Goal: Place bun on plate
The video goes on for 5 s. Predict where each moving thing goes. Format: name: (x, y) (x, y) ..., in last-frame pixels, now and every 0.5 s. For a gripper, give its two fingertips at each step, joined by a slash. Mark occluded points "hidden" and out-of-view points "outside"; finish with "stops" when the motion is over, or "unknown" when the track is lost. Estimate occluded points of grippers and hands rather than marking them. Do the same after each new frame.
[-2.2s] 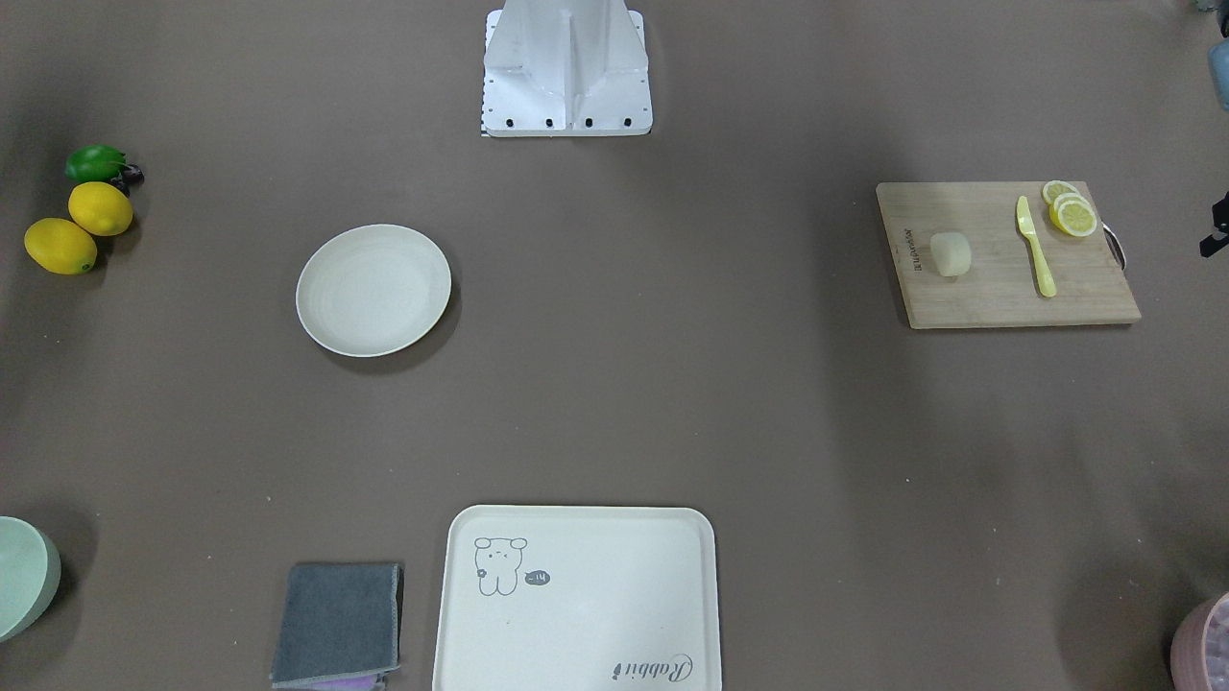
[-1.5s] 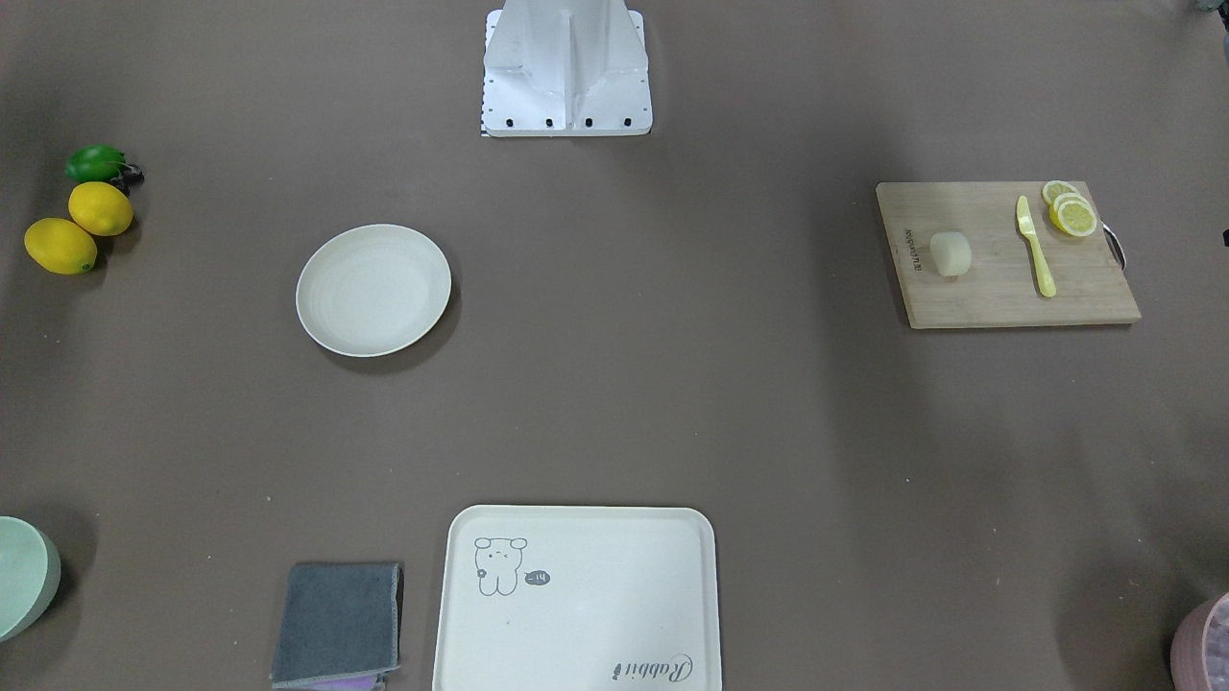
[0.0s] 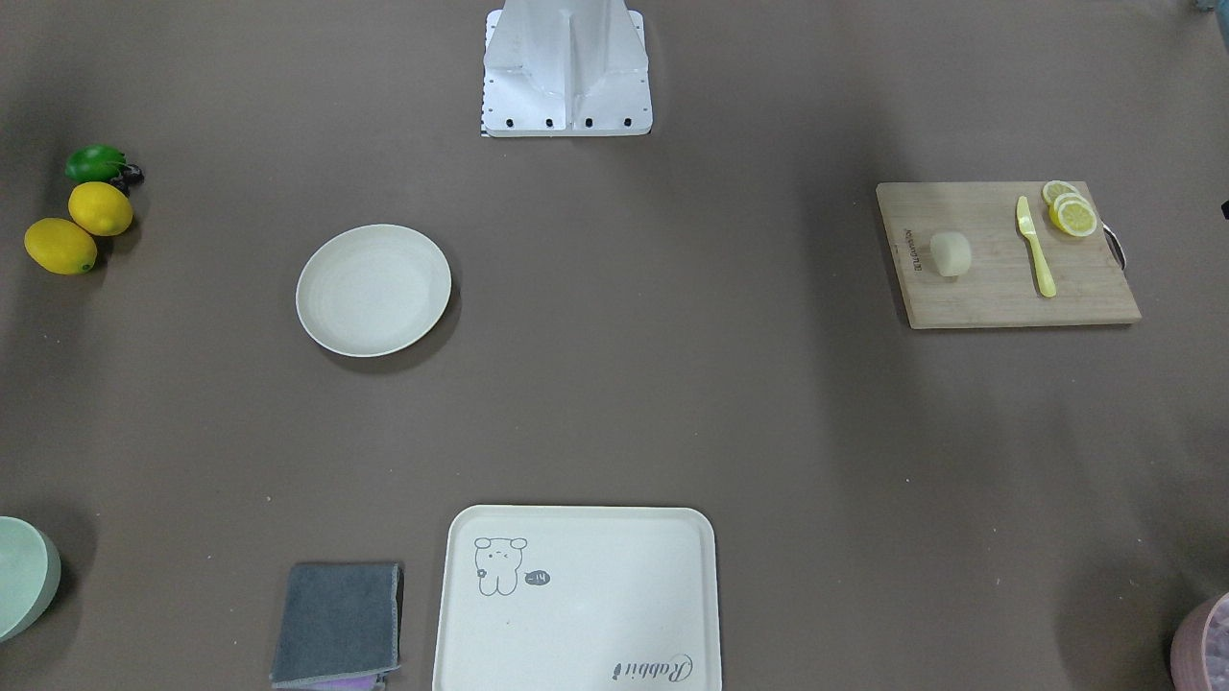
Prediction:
round cream plate: (373, 290) (373, 290) (373, 290) (373, 290) (373, 290) (391, 290) (423, 290) (454, 289) (492, 285) (529, 280) (543, 279)
pale steamed bun: (951, 253) (951, 253) (951, 253) (951, 253) (951, 253) (951, 253) (951, 253) (950, 253) (948, 254) (946, 255) (892, 259)
robot's left gripper: outside/(1226, 216) outside/(1160, 228) (1120, 250)/(1057, 241) (1066, 255)/(1006, 252) (1046, 256)/(987, 254) (1040, 253)/(981, 252) (1025, 244)/(970, 245) (994, 244)/(946, 245) (973, 250)/(932, 249) (951, 253)/(928, 252) (924, 252)/(918, 251)
robot's right gripper: outside outside (90, 265)/(11, 285) (249, 267)/(184, 280) (309, 275)/(261, 285) (328, 293)/(293, 300) (329, 299)/(327, 300) (385, 294)/(383, 294) (443, 283)/(440, 284) (470, 285)/(467, 285) (479, 282)/(477, 283)

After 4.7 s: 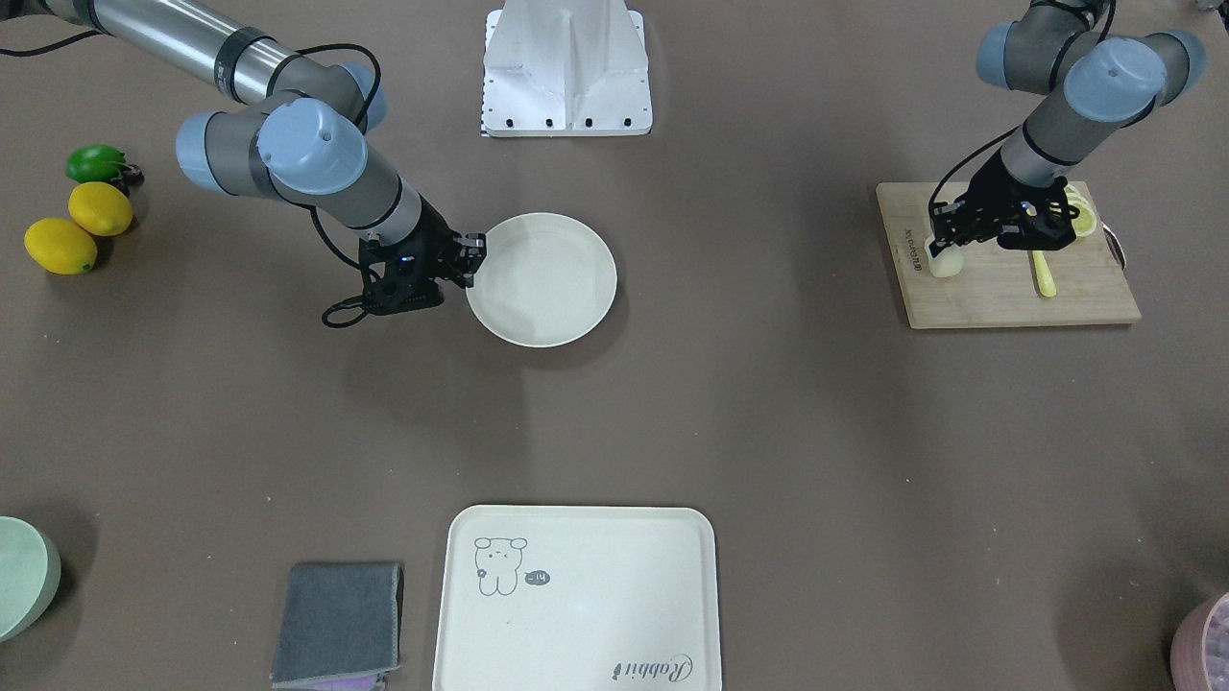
pale steamed bun: (945, 255) (865, 261) (785, 268) (705, 267) (626, 261) (551, 256) (547, 261) stops
robot's left gripper: (940, 253)/(932, 253) (906, 255)/(901, 254) (809, 273)/(804, 272) (667, 256)/(661, 255) (578, 252)/(573, 252) (558, 254)/(545, 253) (579, 255)/(525, 253) (636, 257)/(570, 255) (805, 266)/(731, 262) (1104, 280)/(1018, 263) outside/(1224, 238)
robot's right gripper: (473, 285)/(471, 285) (483, 282)/(479, 283) (482, 288)/(433, 297) (365, 301)/(302, 312) (259, 305)/(195, 318) (228, 304)/(164, 316) (172, 302)/(108, 317) (127, 307)/(63, 321) (25, 321)/outside outside outside

